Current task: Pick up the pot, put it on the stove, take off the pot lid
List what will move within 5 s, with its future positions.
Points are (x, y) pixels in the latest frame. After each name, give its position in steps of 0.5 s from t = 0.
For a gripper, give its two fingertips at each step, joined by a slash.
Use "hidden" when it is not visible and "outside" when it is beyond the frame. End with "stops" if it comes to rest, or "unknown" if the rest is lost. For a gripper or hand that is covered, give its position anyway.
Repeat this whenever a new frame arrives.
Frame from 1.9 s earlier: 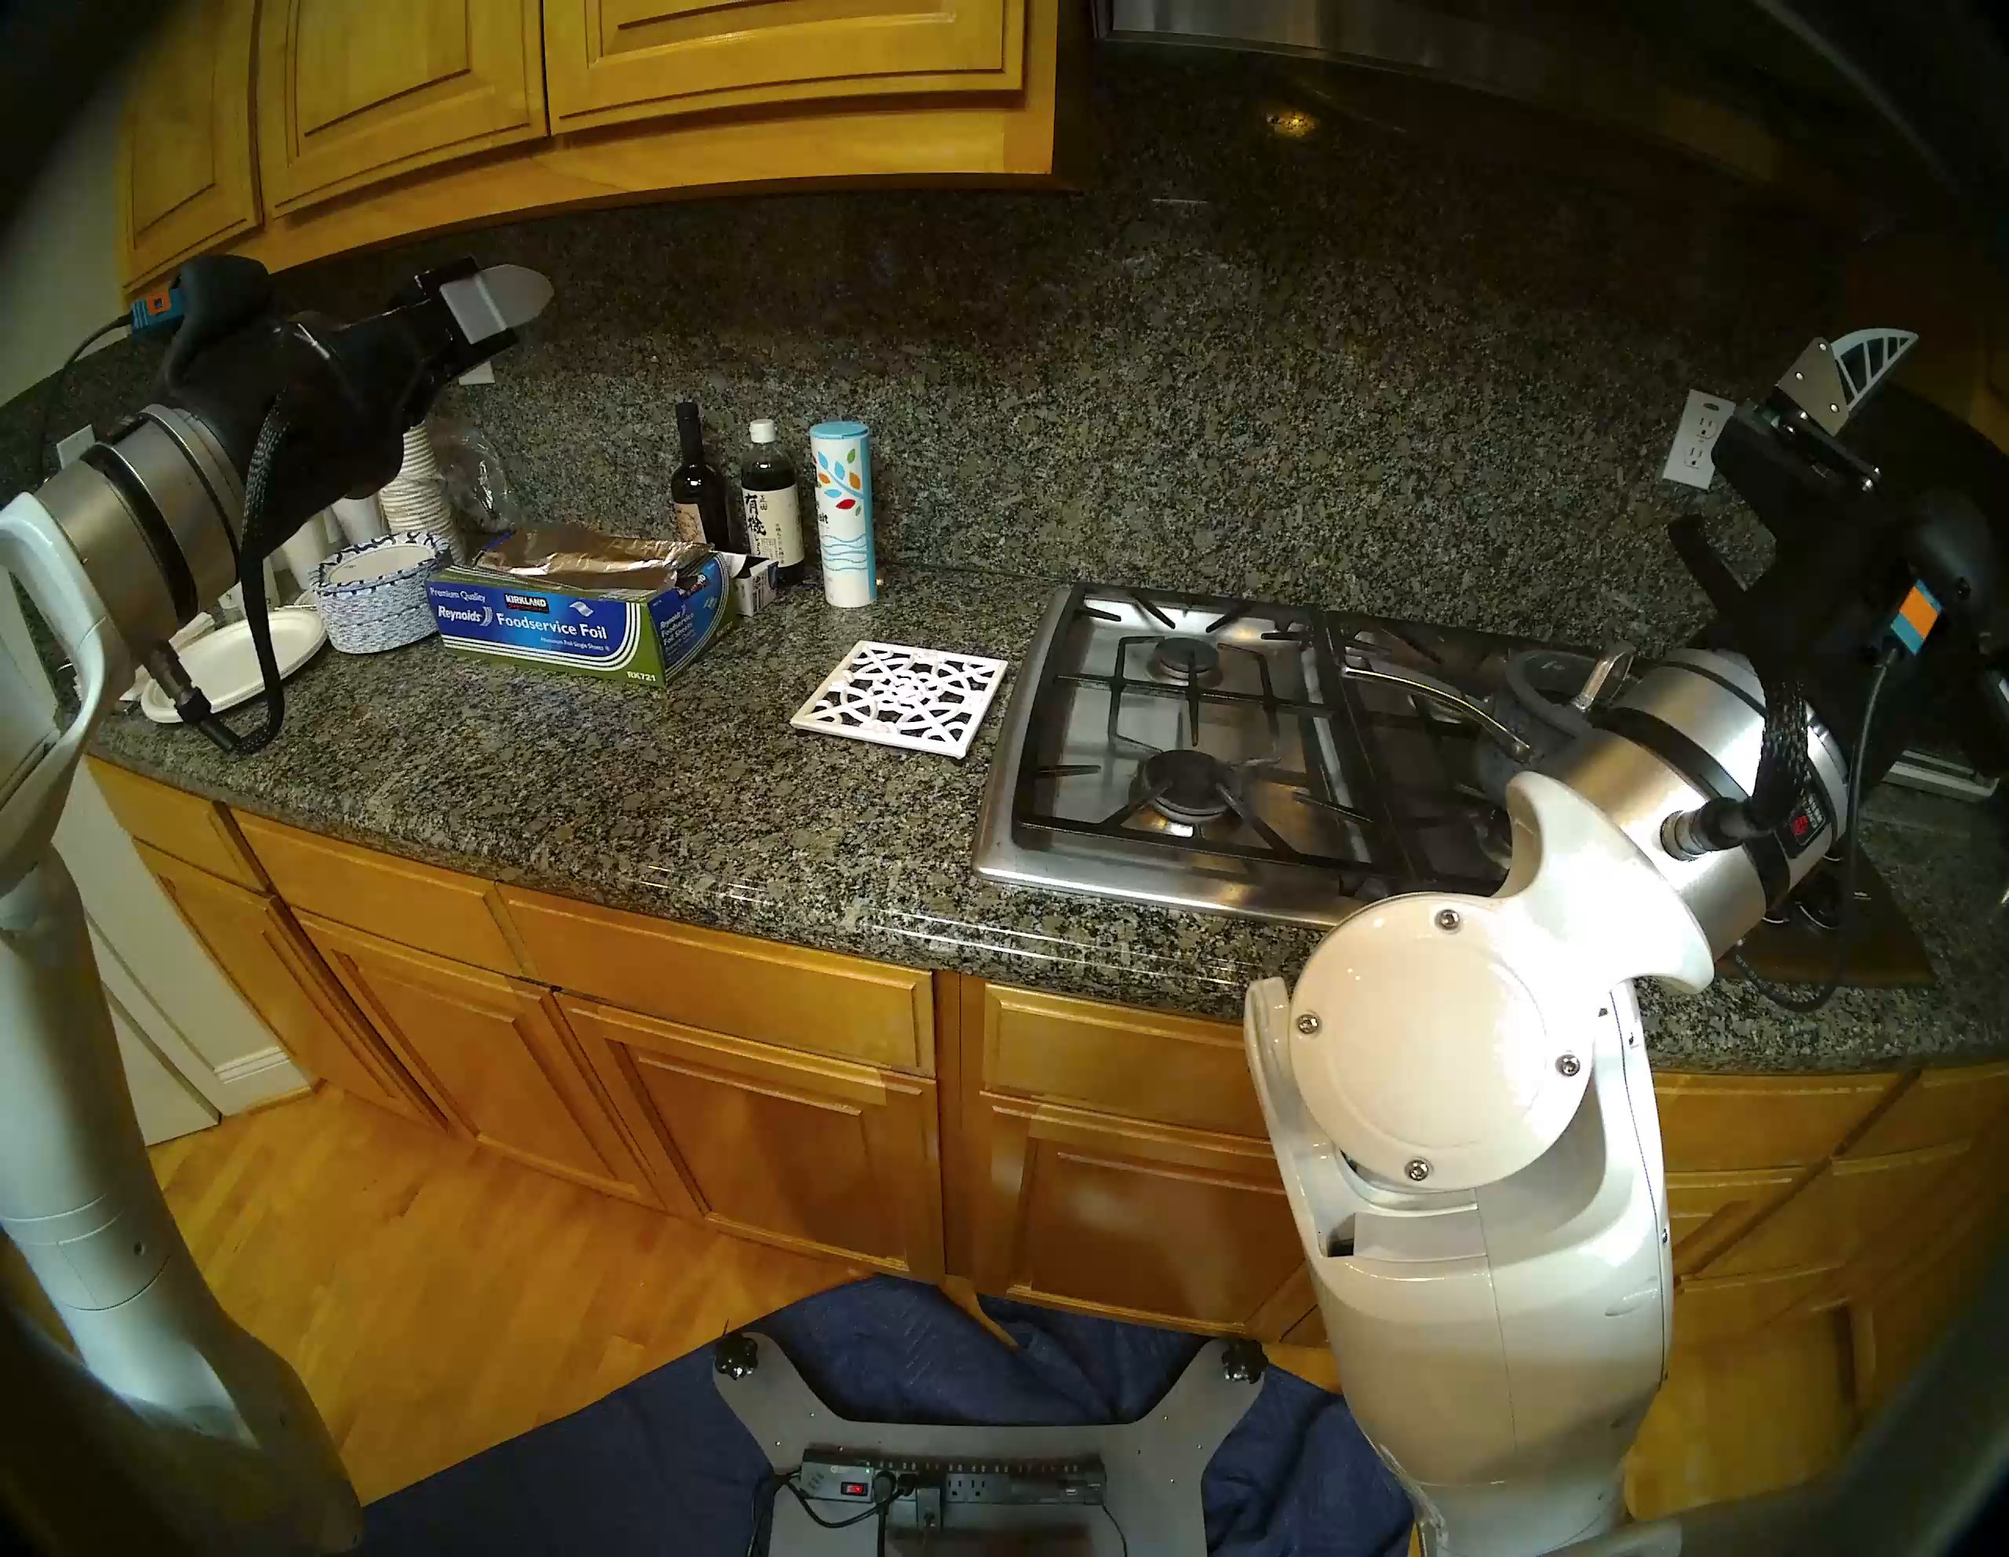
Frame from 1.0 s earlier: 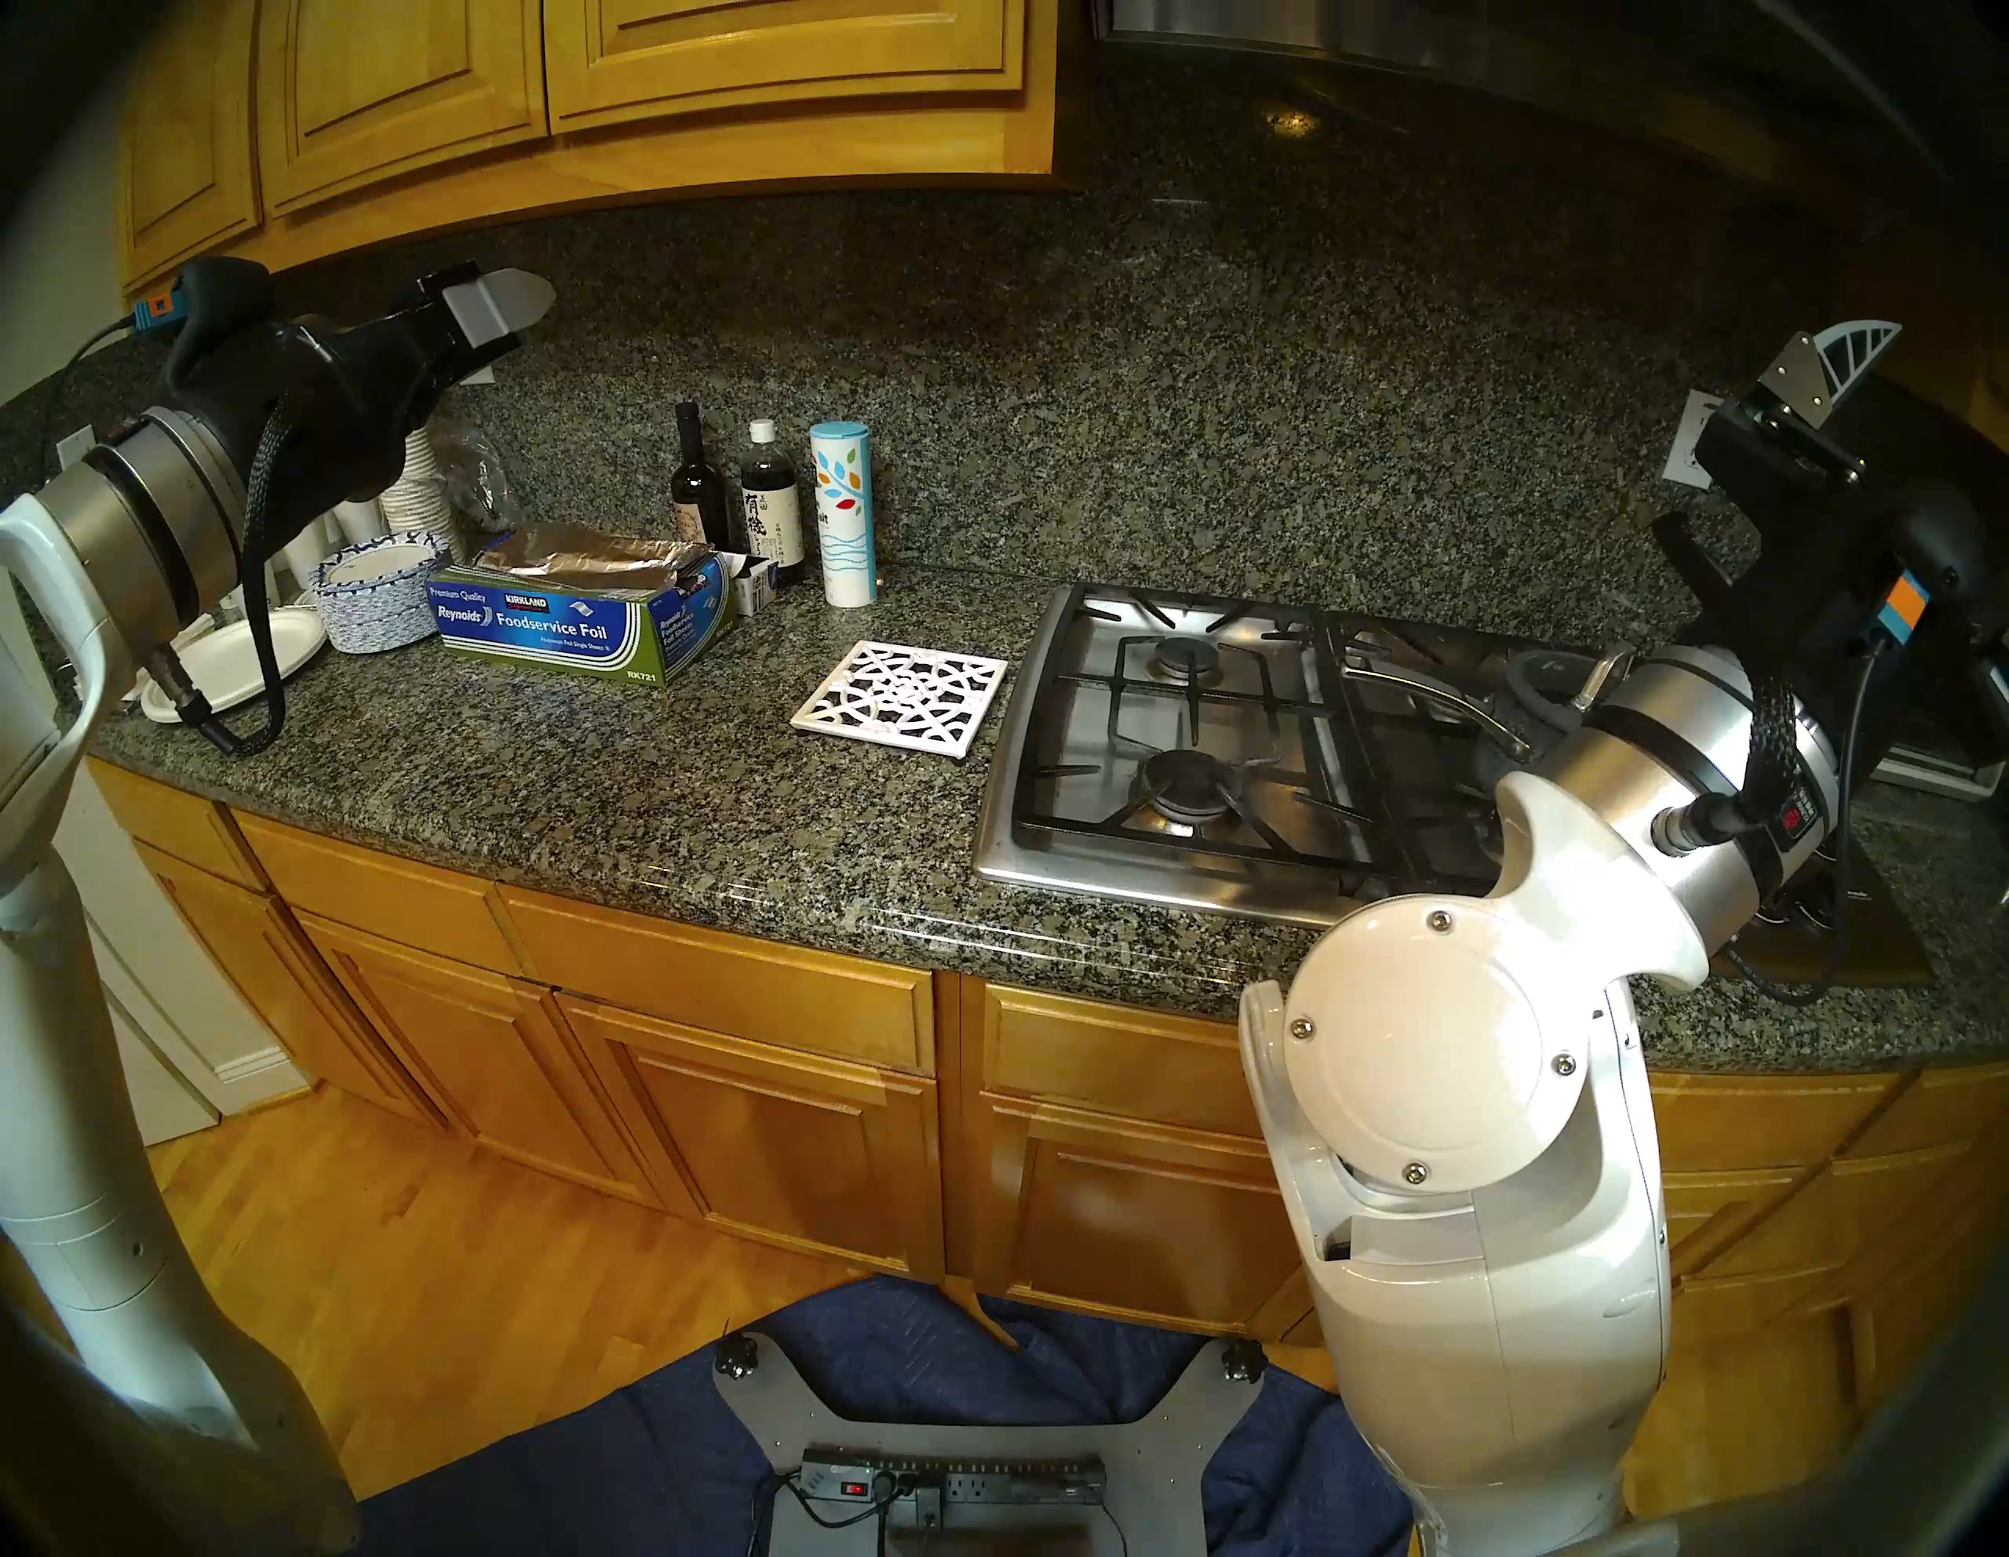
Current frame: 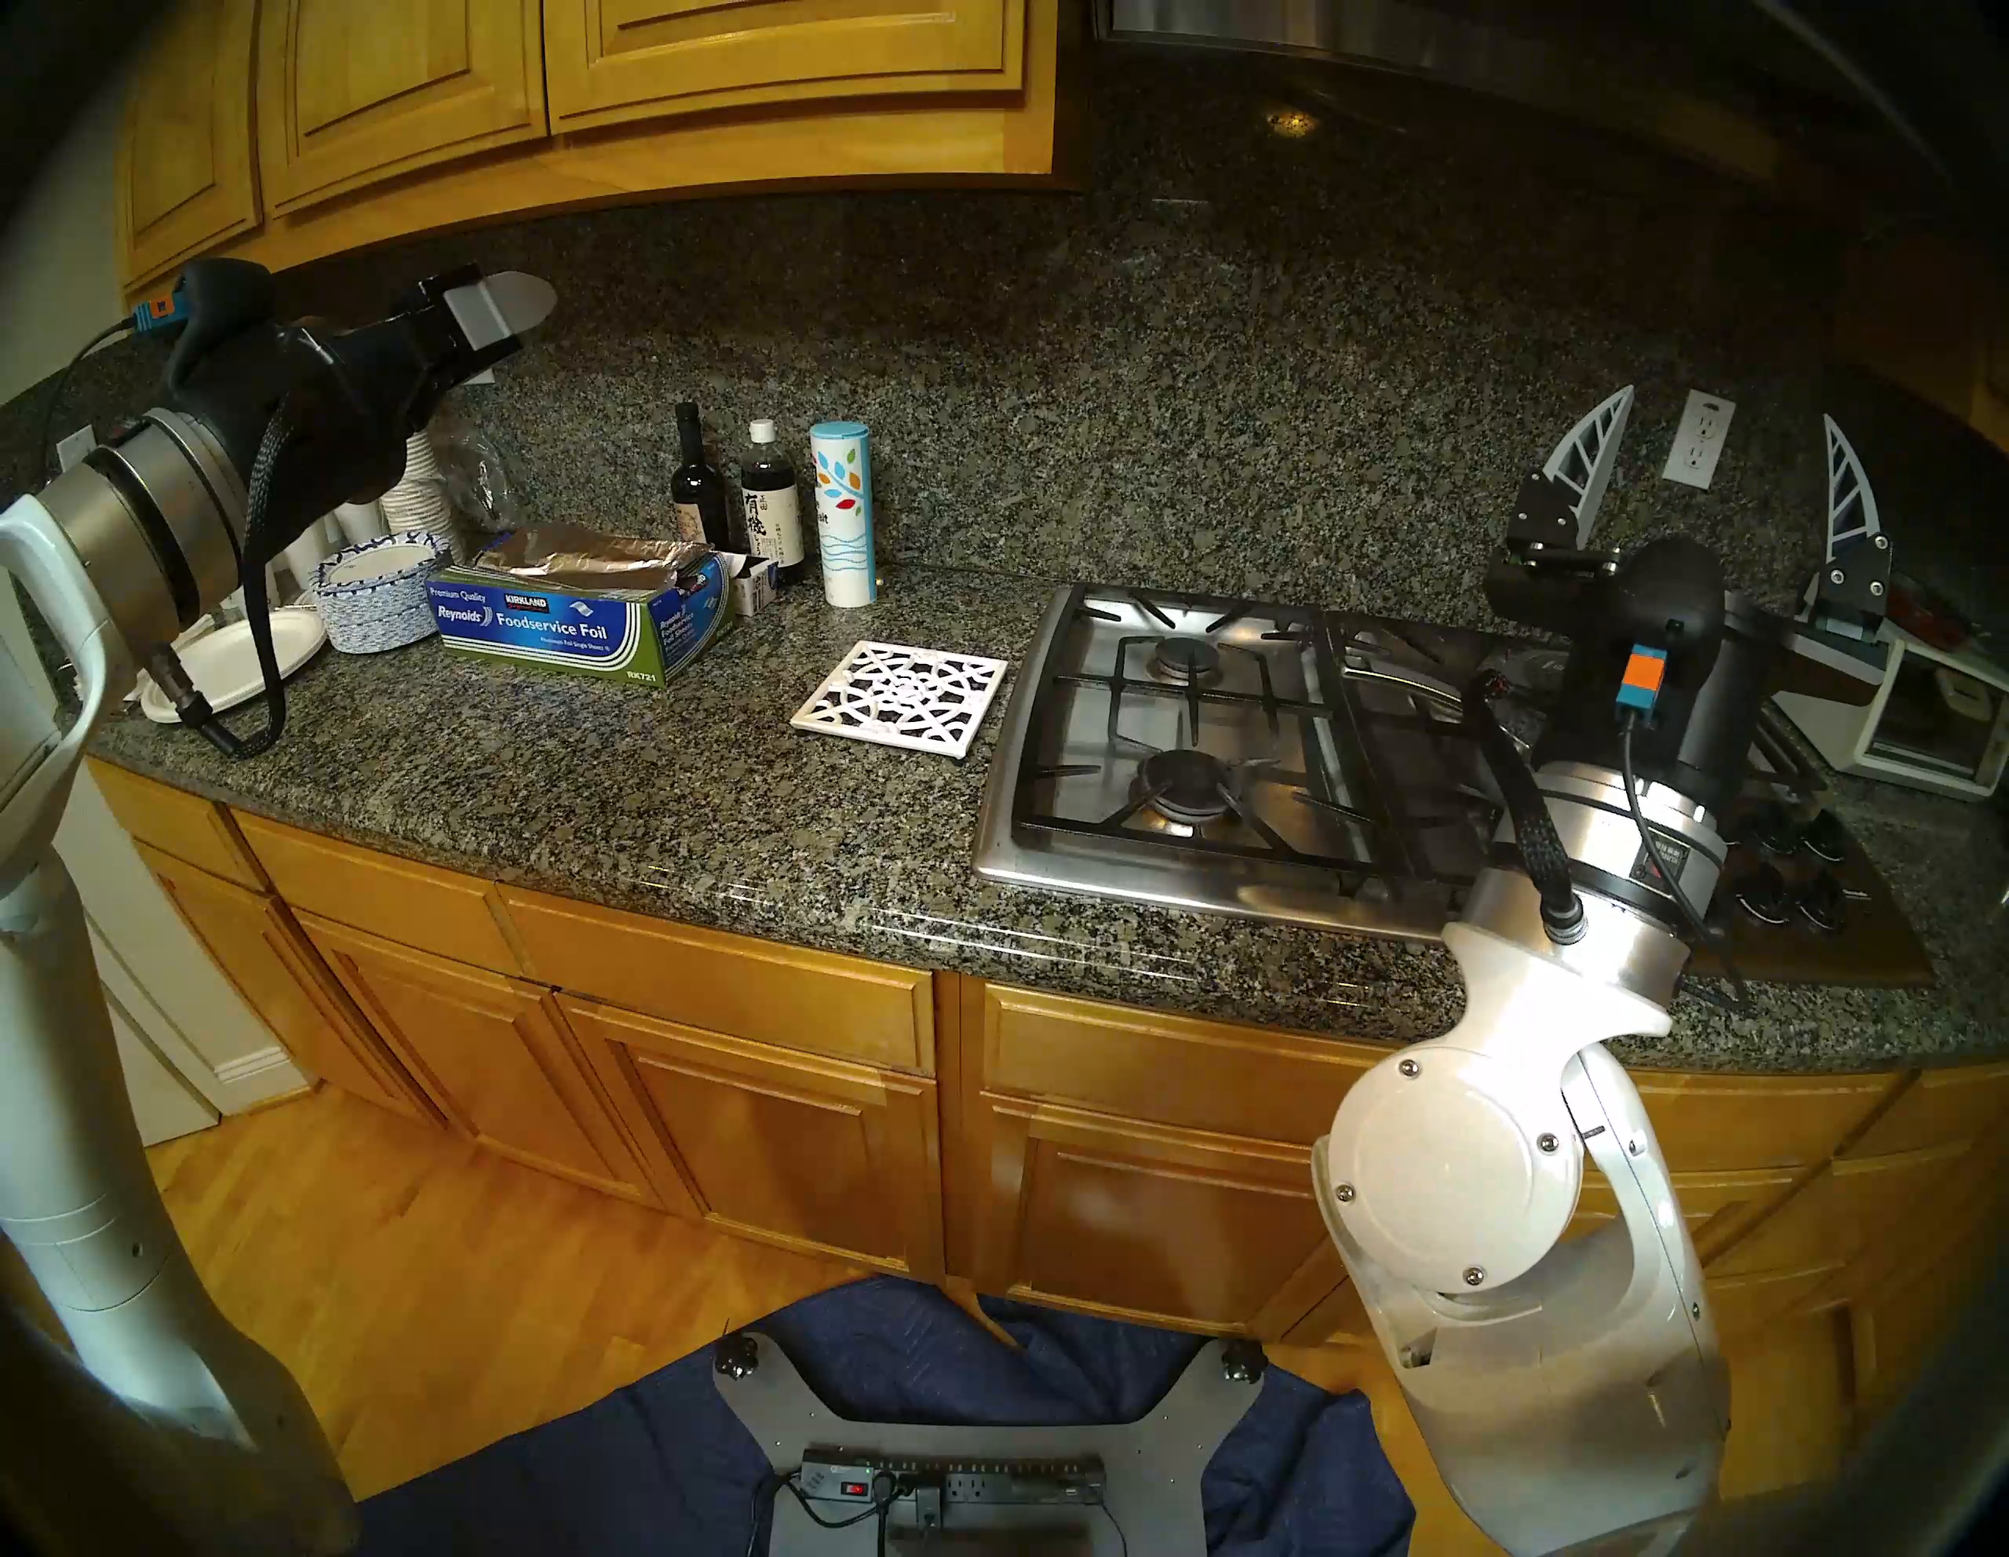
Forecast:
robot's right gripper: (1805, 512)/(1626, 465) (1788, 545)/(1604, 531) (1794, 570)/(1618, 569) (1762, 584)/(1584, 604) (1632, 617)/(1479, 680) (1575, 648)/(1446, 730) (1540, 666)/(1429, 751) (1521, 659)/(1414, 744) (1492, 727)/(1405, 808) (1475, 712)/(1400, 795) (1489, 701)/(1424, 786)

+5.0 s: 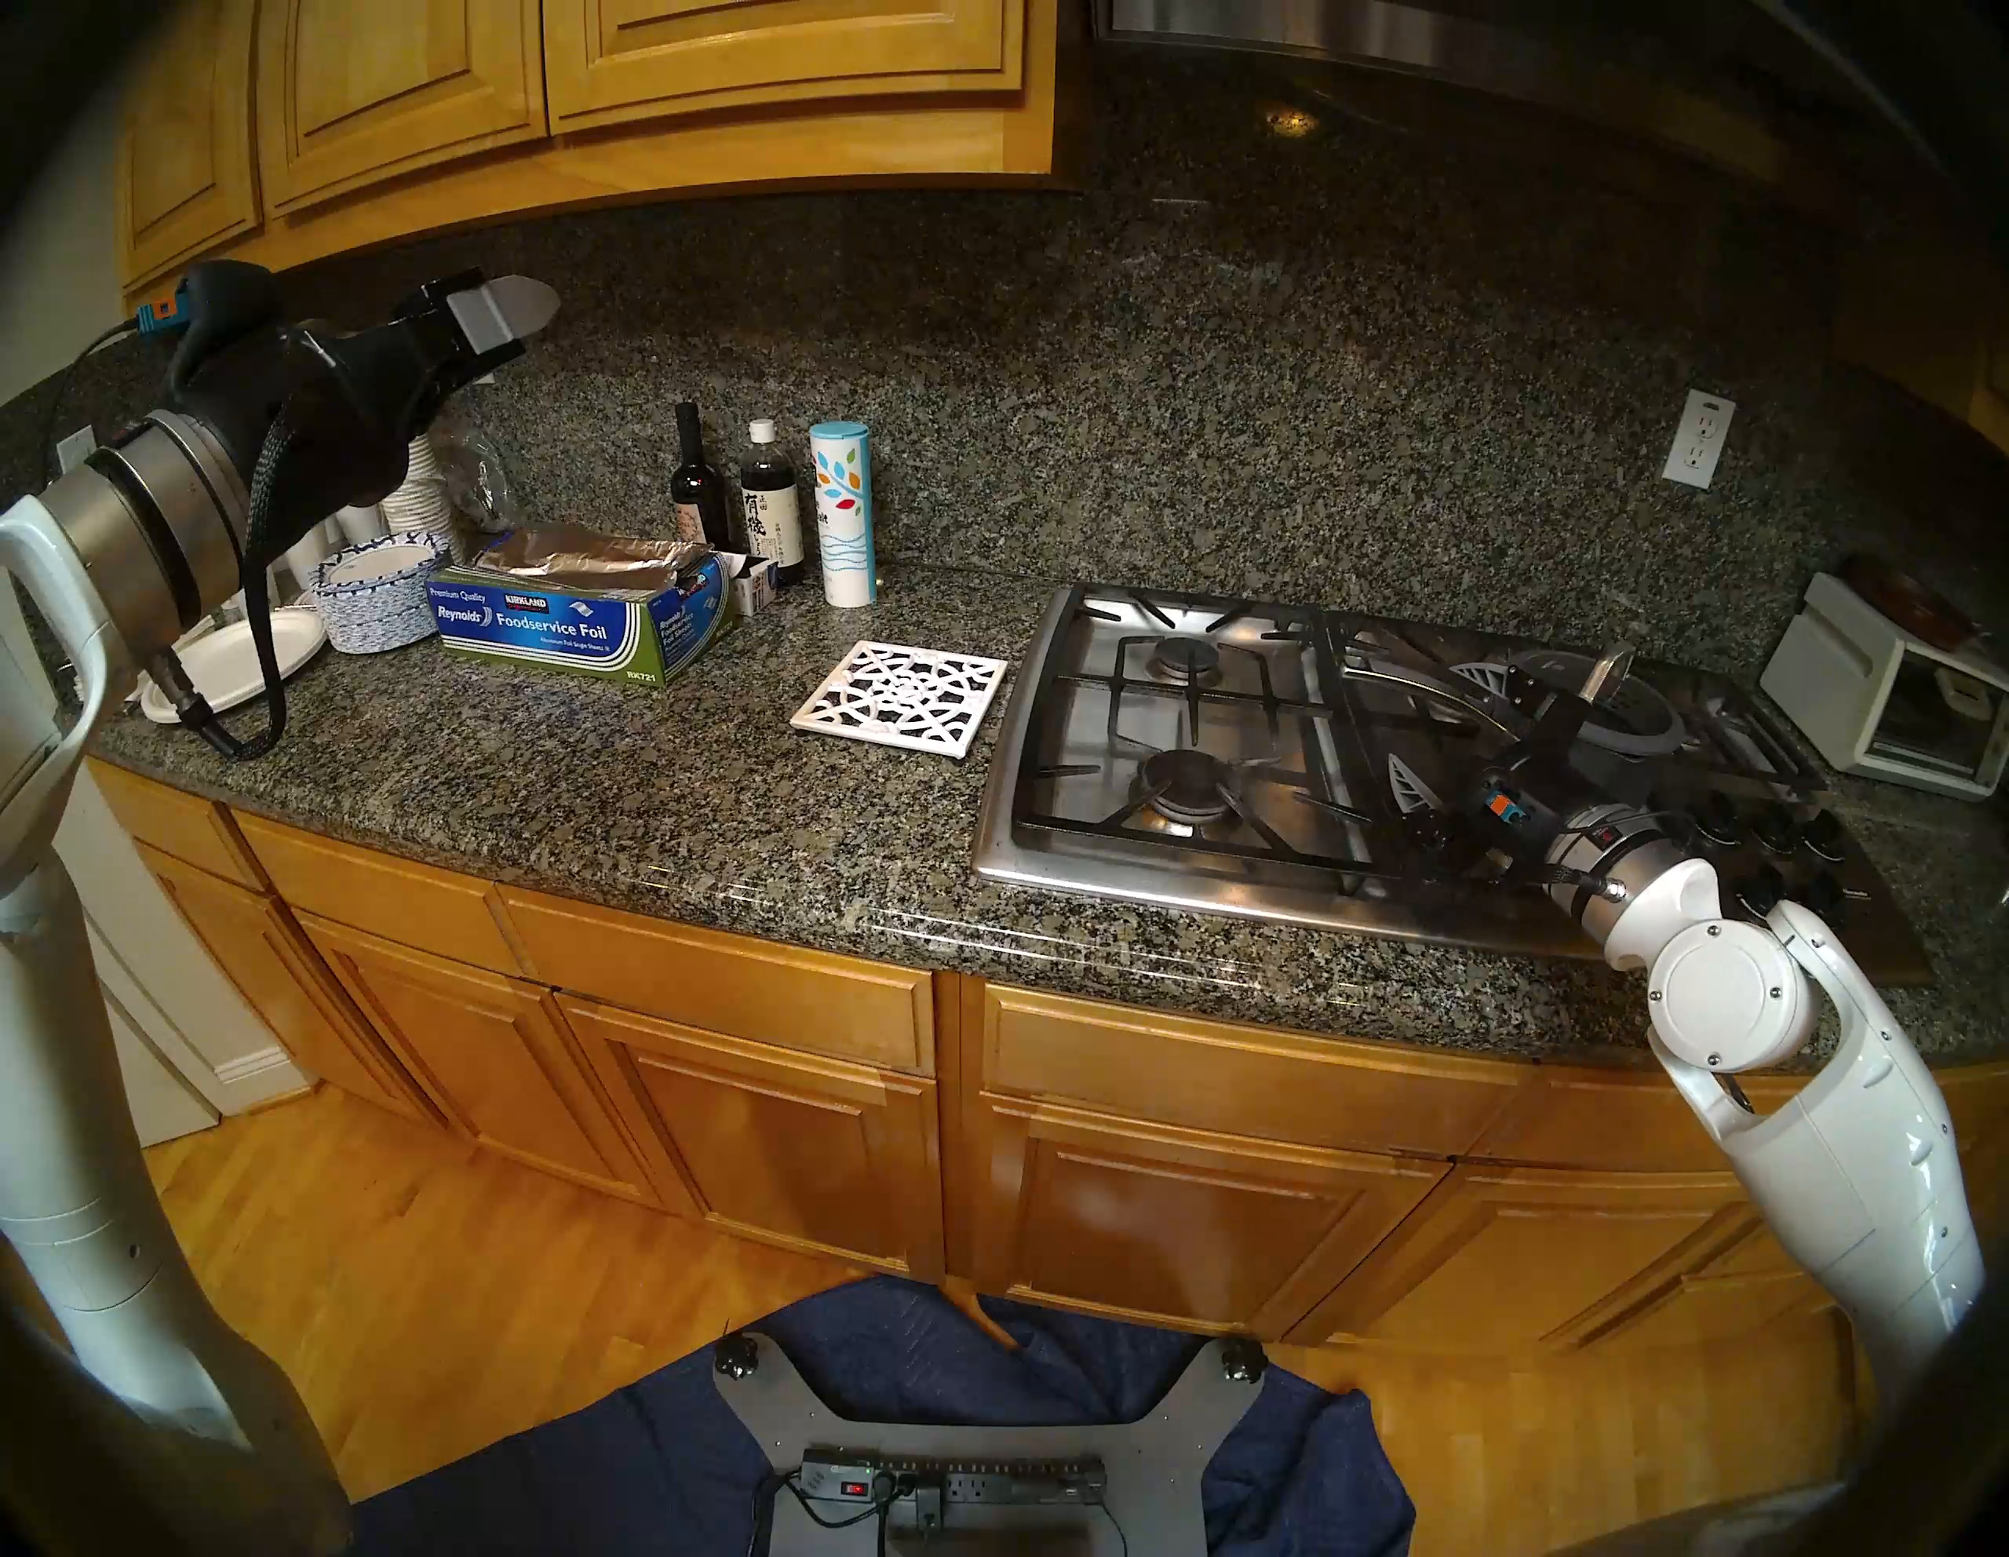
robot's right gripper: (1489, 701)/(1424, 786) (1487, 680)/(1429, 767) (1469, 692)/(1424, 780) (1462, 689)/(1419, 777) (1504, 618)/(1456, 710) (1502, 614)/(1455, 705) (1494, 643)/(1462, 703) (1465, 693)/(1463, 696) (1463, 694)/(1462, 696) (1459, 691)/(1458, 694) (1435, 687)/(1434, 689)

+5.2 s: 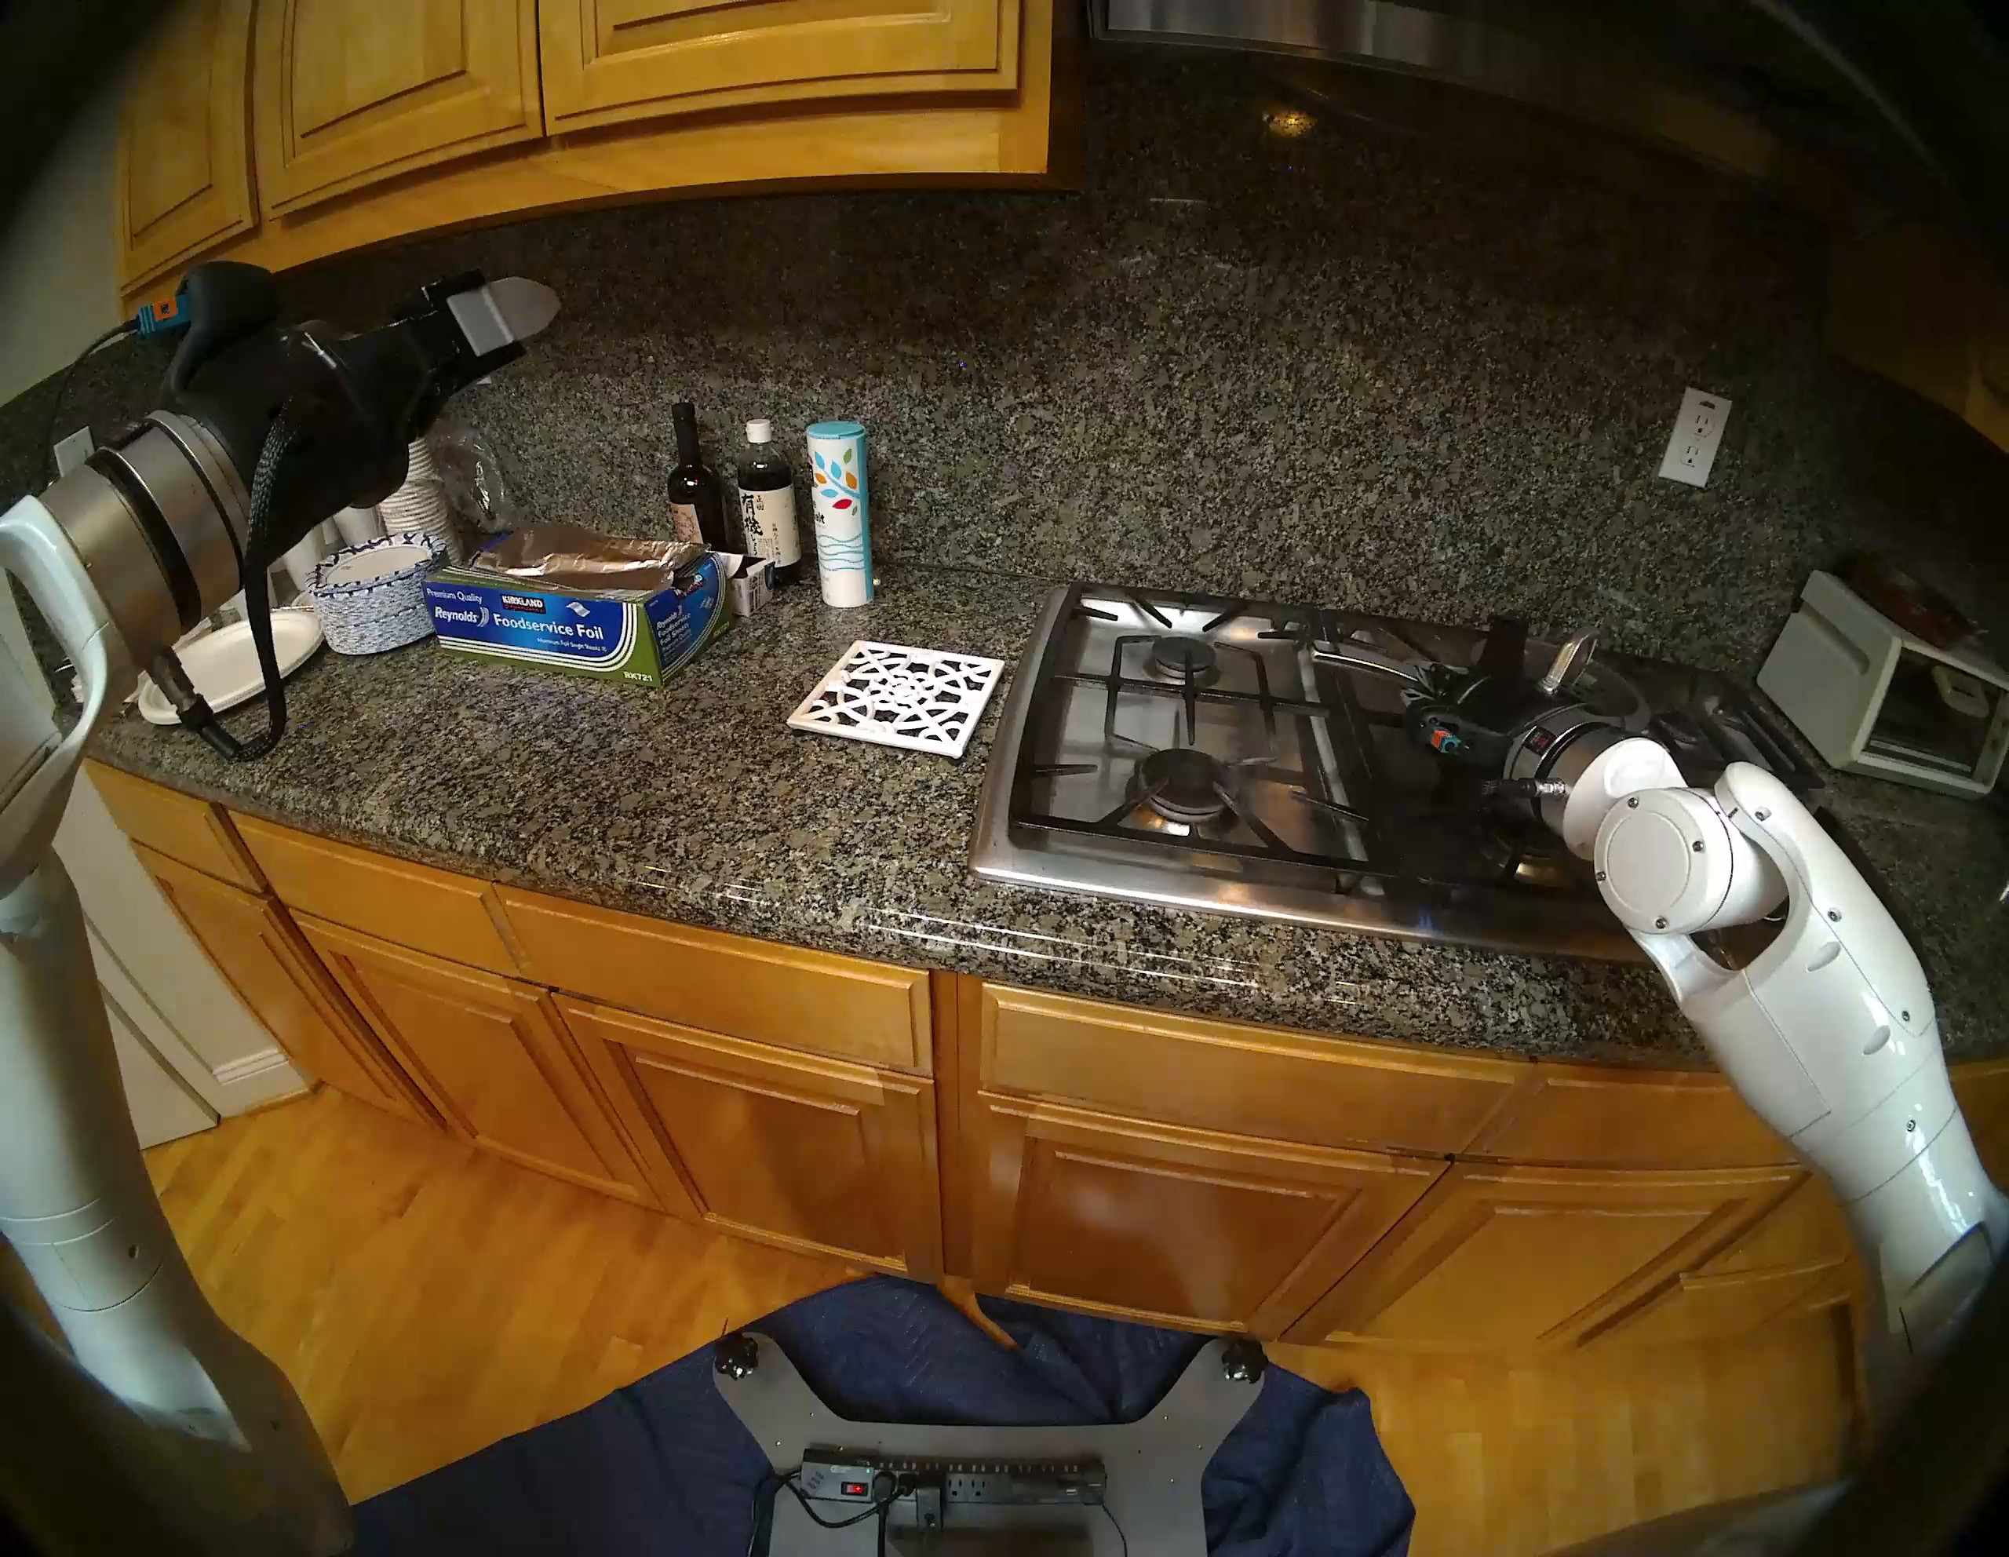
dark gray saucepan: (1522, 731) (1501, 719) (1485, 716) (1469, 716) (1439, 706) (1409, 696) (1344, 686) (1270, 677) (1228, 686) (1213, 707) (1205, 728)
pot lid with metal handle: (1560, 681) (1538, 669) (1522, 662) (1504, 659) (1469, 651) (1435, 642) (1367, 633) (1290, 623) (1247, 628) (1237, 644) (1237, 659)
robot's right gripper: (1433, 685)/(1432, 687) (1415, 680)/(1415, 682) (1399, 675)/(1399, 678) (1379, 683)/(1378, 686) (1351, 665)/(1351, 667) (1328, 652)/(1328, 655) (1260, 660)/(1260, 663) (1177, 650)/(1178, 653) (1120, 652)/(1120, 656) (1120, 695)/(1120, 698) (1117, 721)/(1117, 724)

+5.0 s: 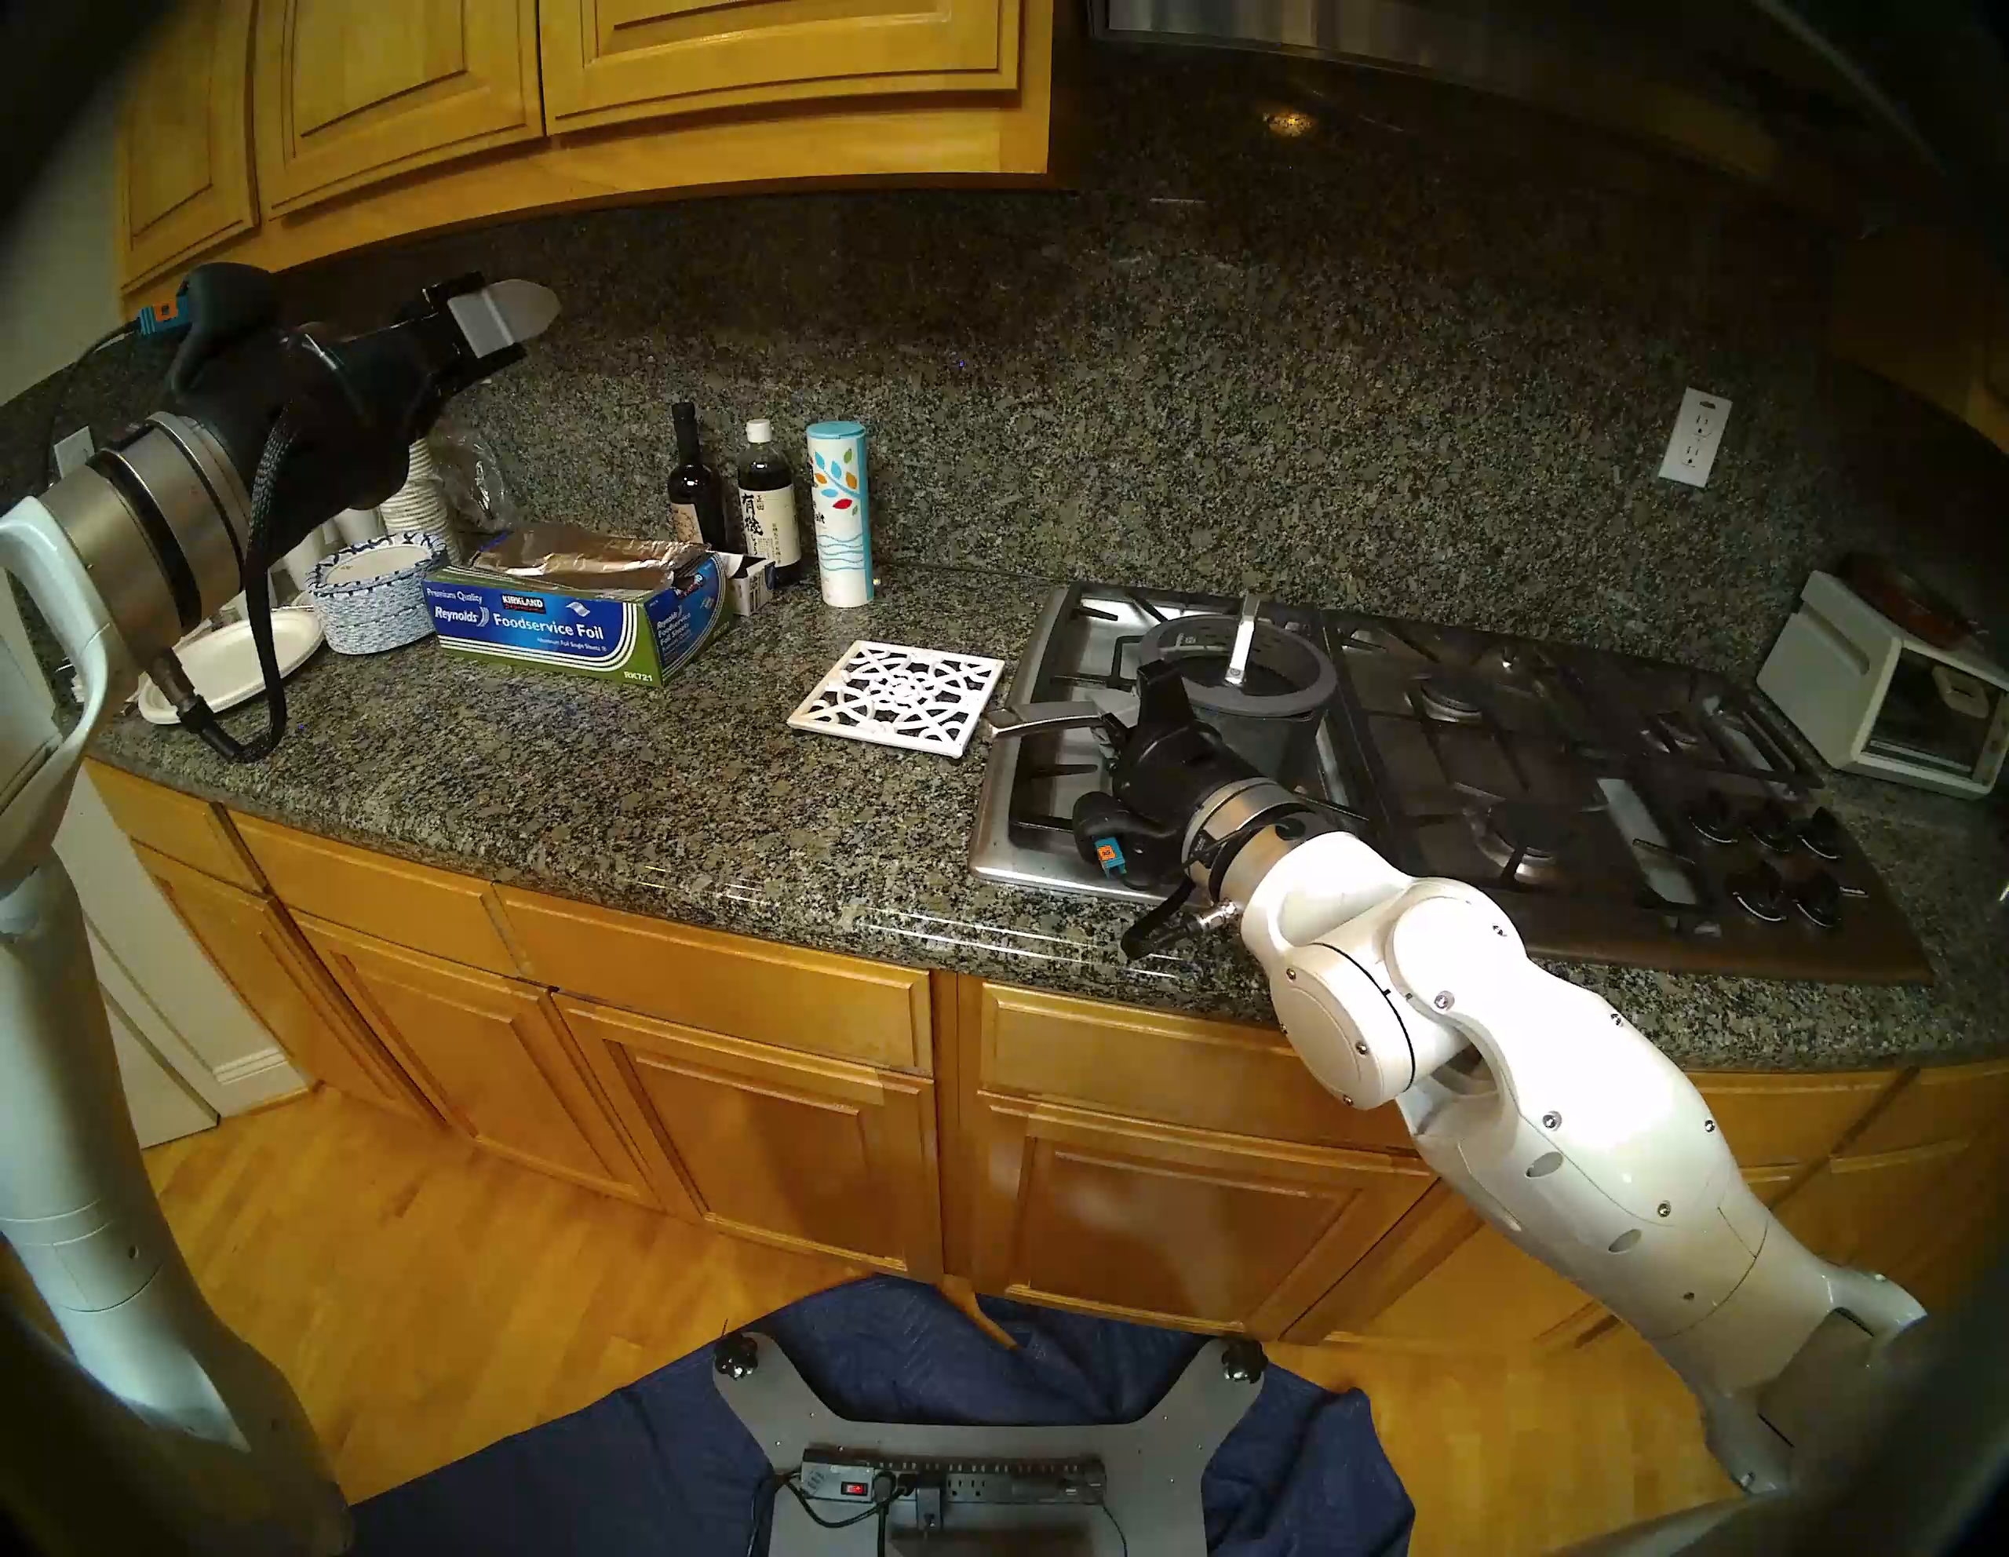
robot's left gripper: (400, 379)/(487, 318) (400, 379)/(487, 318) (400, 379)/(487, 318) (400, 378)/(487, 318) (400, 379)/(487, 318) (400, 378)/(487, 318) (400, 378)/(487, 318) (400, 378)/(487, 318) (481, 382)/(557, 320) (573, 428)/(639, 364) (671, 435)/(737, 370)
robot's right gripper: (1117, 721)/(1117, 724) (1107, 721)/(1107, 724) (1105, 685)/(1107, 755) (1135, 691)/(1135, 780) (1179, 687)/(1175, 782) (1234, 714)/(1225, 814) (1253, 745)/(1245, 844) stops

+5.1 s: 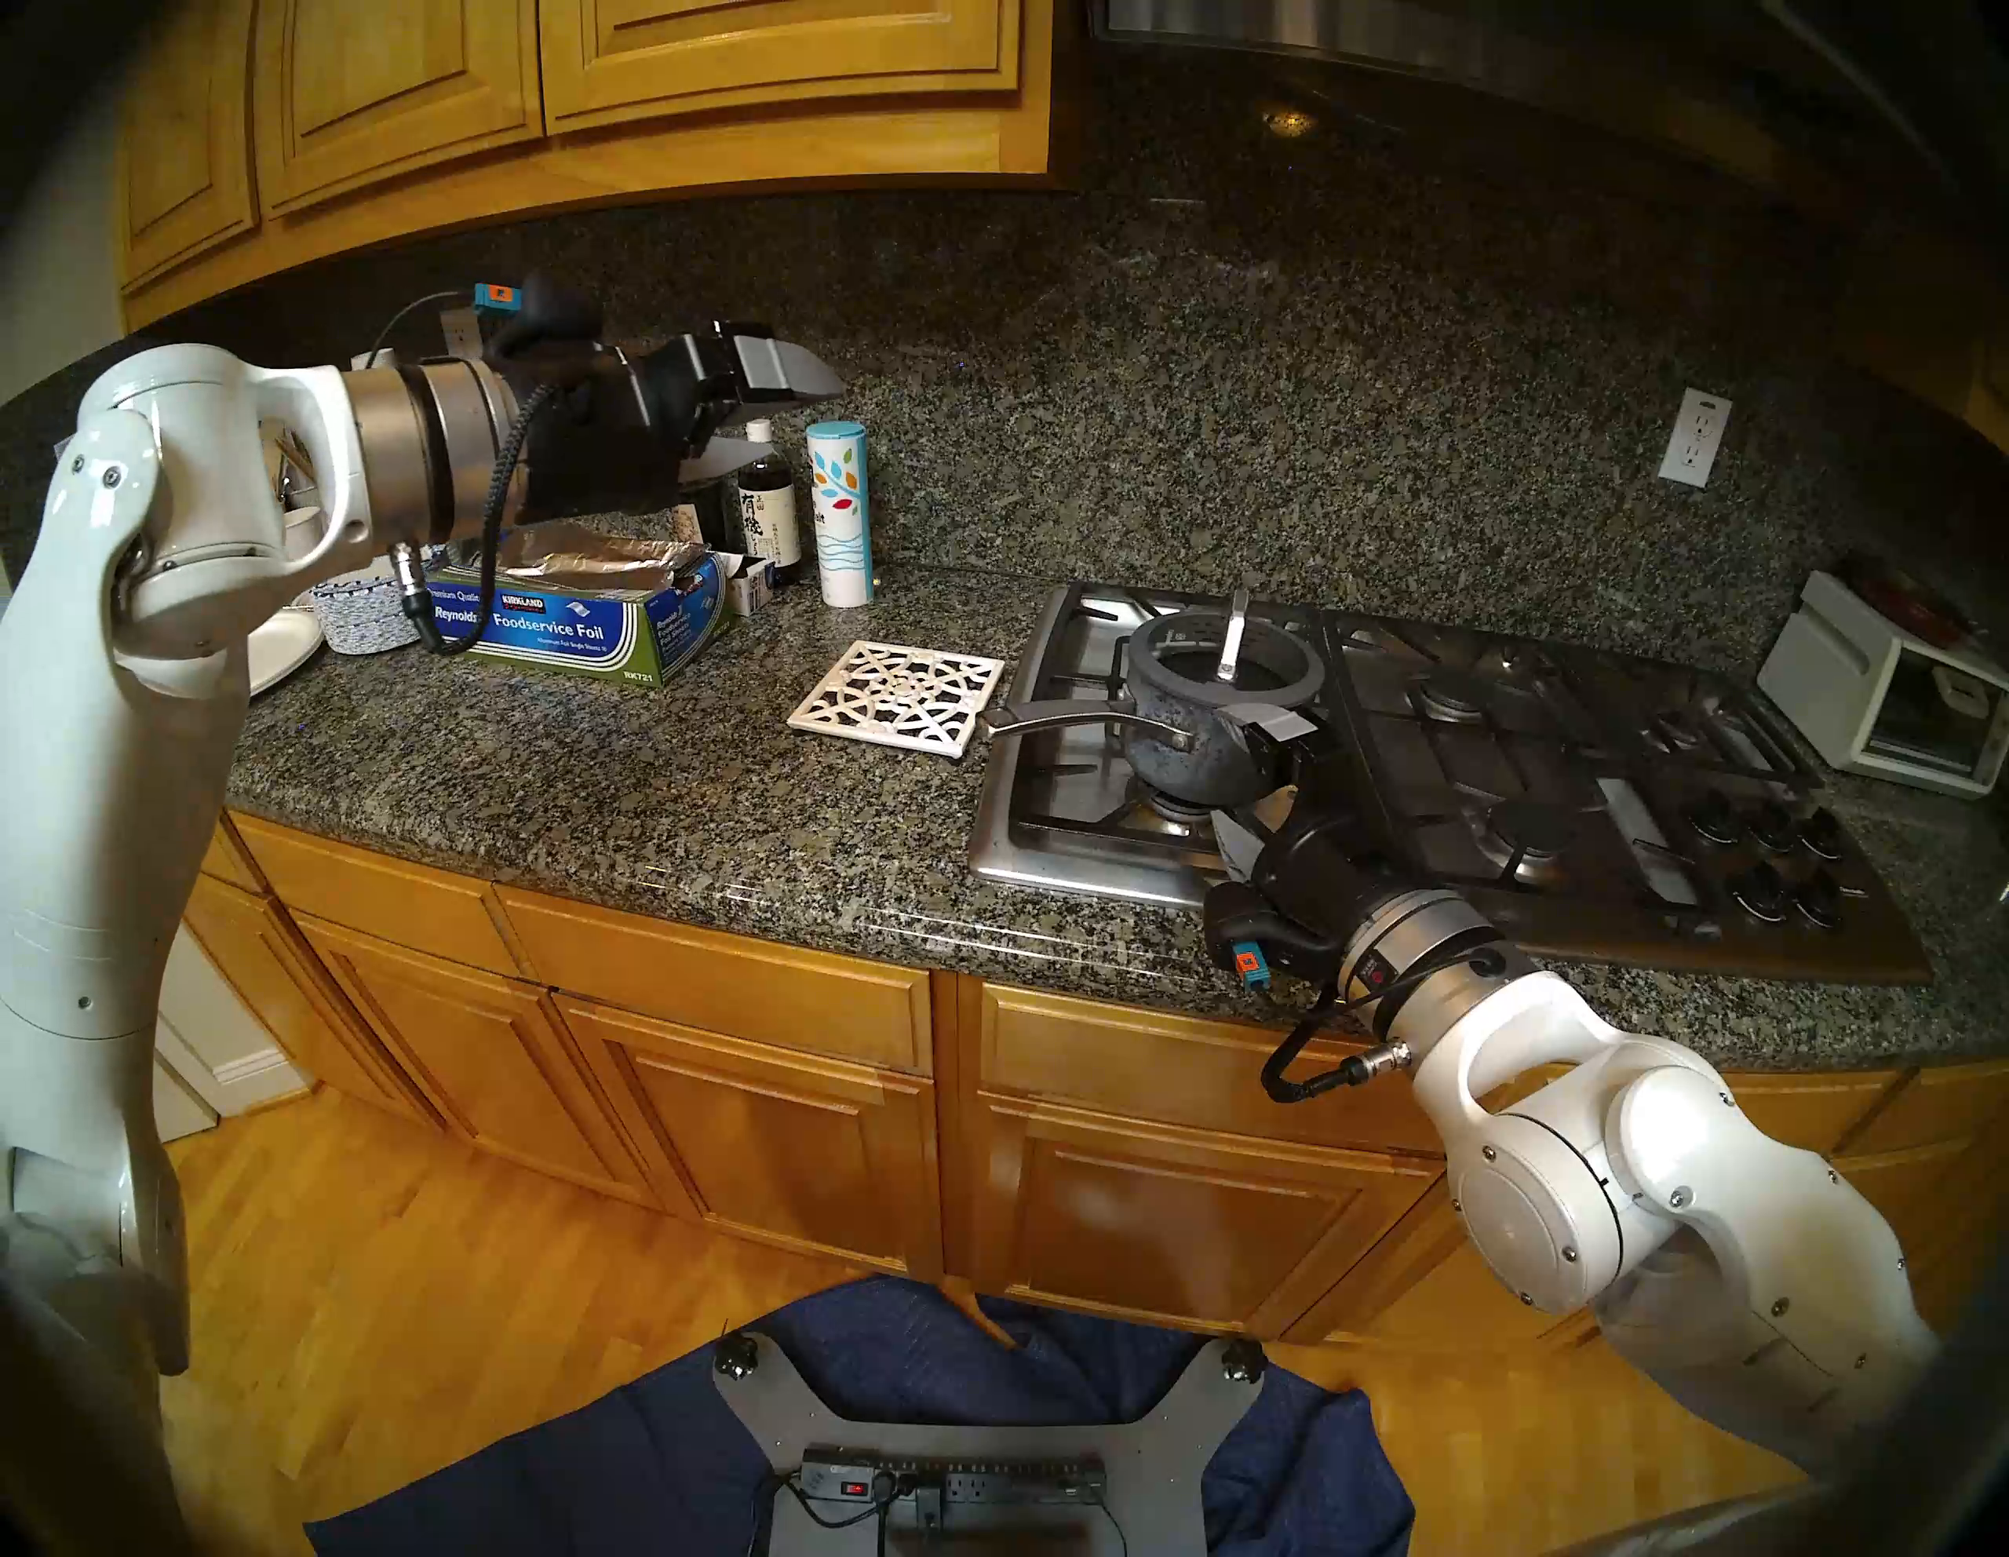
robot's left gripper: (699, 441)/(767, 378) (798, 453)/(874, 395) (884, 456)/(967, 405) (965, 478)/(1055, 435) (987, 455)/(1079, 415) (1006, 437)/(1100, 396) (1059, 467)/(1145, 417) (1082, 471)/(1157, 401) (1081, 507)/(1152, 428) (1108, 529)/(1172, 437) (1117, 552)/(1176, 458)

